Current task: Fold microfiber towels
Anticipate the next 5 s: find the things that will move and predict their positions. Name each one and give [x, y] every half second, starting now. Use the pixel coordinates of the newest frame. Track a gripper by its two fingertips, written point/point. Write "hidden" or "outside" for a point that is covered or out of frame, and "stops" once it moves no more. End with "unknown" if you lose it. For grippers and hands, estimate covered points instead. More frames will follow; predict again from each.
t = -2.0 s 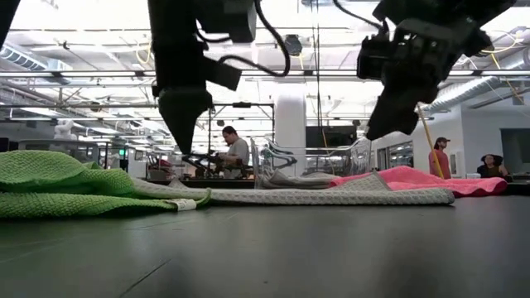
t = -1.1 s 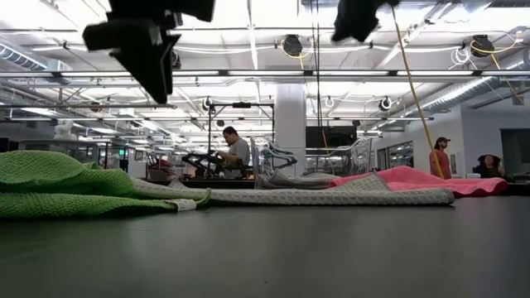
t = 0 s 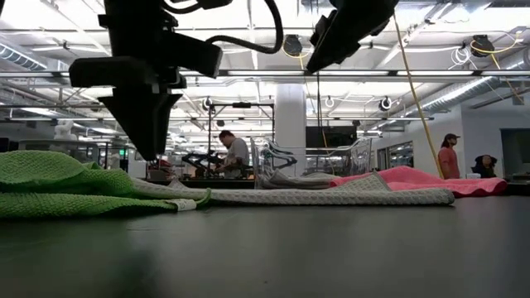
robot's left gripper: [160, 153]/[151, 158] [160, 156]/[153, 160] [156, 152]/[153, 157] [142, 165]/[133, 176] [144, 176]/[127, 188] [154, 173]/[141, 185] [155, 173]/[144, 185] [160, 173]/[148, 185] [147, 177]/[131, 189] [142, 189]/[126, 202] [140, 190]/[129, 203]
robot's right gripper: [317, 60]/[311, 70] [352, 89]/[343, 99] [395, 123]/[381, 132] [419, 157]/[402, 163] [414, 155]/[398, 161] [427, 170]/[409, 174] [446, 201]/[429, 202] [443, 200]/[427, 202] stops

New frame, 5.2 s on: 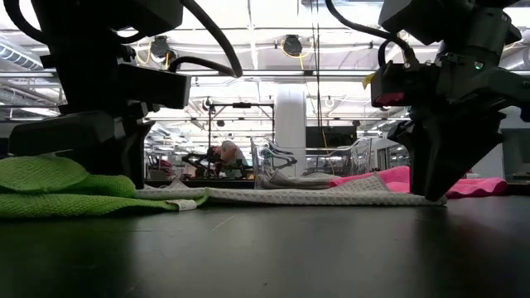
grey waffle-weave towel: [287, 194] [289, 194] [305, 189] [311, 183] [312, 181] [306, 174] [298, 167] [296, 170] [294, 177] [297, 181] [298, 186]
robot's left gripper: [140, 191]/[130, 203] [129, 198]/[128, 199] [149, 183]/[149, 183] [140, 184]/[139, 185] [151, 168]/[151, 168] [185, 133]/[185, 133] [190, 139]/[190, 139] [199, 143]/[199, 143] [184, 163]/[184, 163] [198, 160]/[199, 161] [195, 160]/[200, 162]
robot's right gripper: [430, 199]/[418, 199] [429, 200]/[429, 200] [449, 171]/[449, 171] [446, 149]/[446, 149] [447, 149]/[447, 149] [441, 137]/[441, 137] [404, 126]/[404, 126] [388, 133]/[388, 133] [394, 151]/[394, 151] [398, 164]/[398, 164] [395, 162]/[396, 162]

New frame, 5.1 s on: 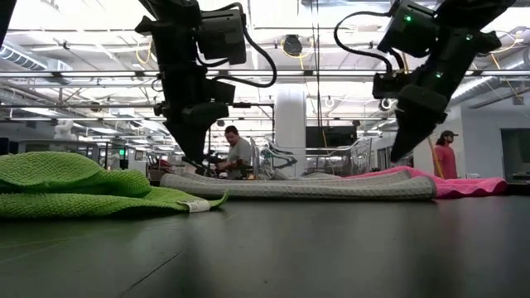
grey waffle-weave towel: [298, 187] [298, 187] [298, 187] [298, 187] [298, 187] [300, 188] [303, 189] [308, 189] stops
robot's left gripper: [195, 160]/[201, 162] [225, 146]/[230, 148] [250, 167]/[250, 167] [239, 140]/[240, 139] [241, 139]/[241, 139] [245, 161]/[245, 161] [265, 202]/[265, 202] [261, 209]/[261, 209] stops
robot's right gripper: [390, 158]/[391, 158] [338, 104]/[338, 105] [335, 103]/[335, 103] [293, 131]/[293, 131] [279, 154]/[279, 154] [278, 171]/[278, 171] [284, 196]/[284, 196] [310, 219]/[310, 219] [356, 225]/[356, 225] [402, 218]/[402, 218] [326, 152]/[326, 152]

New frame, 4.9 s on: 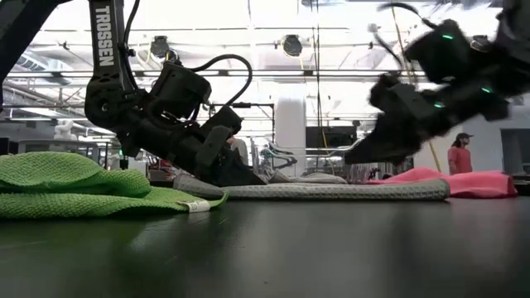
robot's left gripper: [260, 212]/[260, 211] [261, 210]/[261, 210] [260, 211]/[260, 211] [260, 212]/[260, 212] [260, 212]/[260, 212] [268, 179]/[268, 178] [248, 135]/[248, 135] [234, 174]/[234, 174] [223, 195]/[223, 195] stops
robot's right gripper: [343, 161]/[343, 161] [282, 169]/[282, 169] [303, 207]/[303, 207] [370, 197]/[370, 197] [404, 184]/[404, 184] [382, 148]/[382, 148] [354, 113]/[354, 113] [351, 111]/[351, 111] [352, 79]/[352, 79] [385, 114]/[385, 115] [396, 141]/[404, 145]

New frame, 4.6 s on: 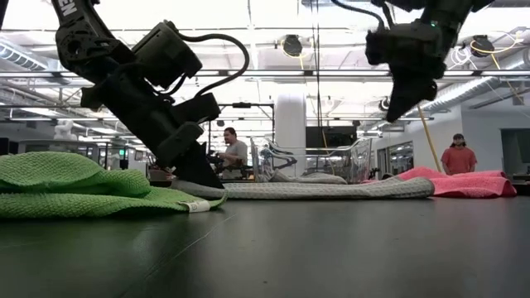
grey waffle-weave towel: [303, 190] [303, 190] [303, 190] [303, 190] [303, 190] [304, 190] [304, 190] [308, 189] [319, 187] [314, 181] [309, 175]
robot's left gripper: [221, 196]/[222, 196] [222, 195]/[223, 196] [223, 195]/[223, 195] [223, 195]/[223, 195] [224, 194]/[224, 194] [226, 193]/[226, 193] [233, 161]/[234, 161] [199, 190]/[199, 191] [206, 184]/[206, 184] [213, 183]/[214, 183] [217, 192]/[218, 192]
robot's right gripper: [389, 118]/[389, 120] [400, 144]/[411, 149] [403, 171]/[418, 176] [404, 192]/[420, 199] [406, 195]/[413, 198] [407, 195]/[407, 195] [414, 194]/[414, 194] [415, 193]/[415, 193] [419, 176]/[419, 176] [398, 162]/[398, 162] [394, 141]/[394, 141]

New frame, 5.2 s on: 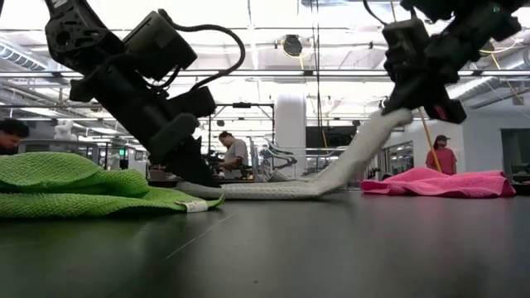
grey waffle-weave towel: [306, 172] [320, 170] [364, 164] [344, 167] [326, 178] [315, 184] [314, 184] [313, 185] [306, 185] [302, 185] [301, 186]
robot's left gripper: [222, 188]/[222, 188] [262, 184]/[263, 184] [283, 164]/[283, 164] [248, 162]/[249, 163] [240, 151]/[240, 151] [238, 152]/[238, 152] [243, 148]/[244, 148] [288, 131]/[289, 130] [295, 167]/[295, 167] [275, 187]/[276, 187] [275, 188]/[276, 188]
robot's right gripper: [385, 115]/[385, 115] [399, 109]/[399, 109] [422, 92]/[422, 92] [358, 100]/[358, 100] [295, 145]/[295, 145] [284, 157]/[289, 163] [264, 122]/[269, 136] [293, 155]/[295, 159] [295, 167]/[295, 167] [300, 174]/[300, 174] [304, 175]/[304, 175]

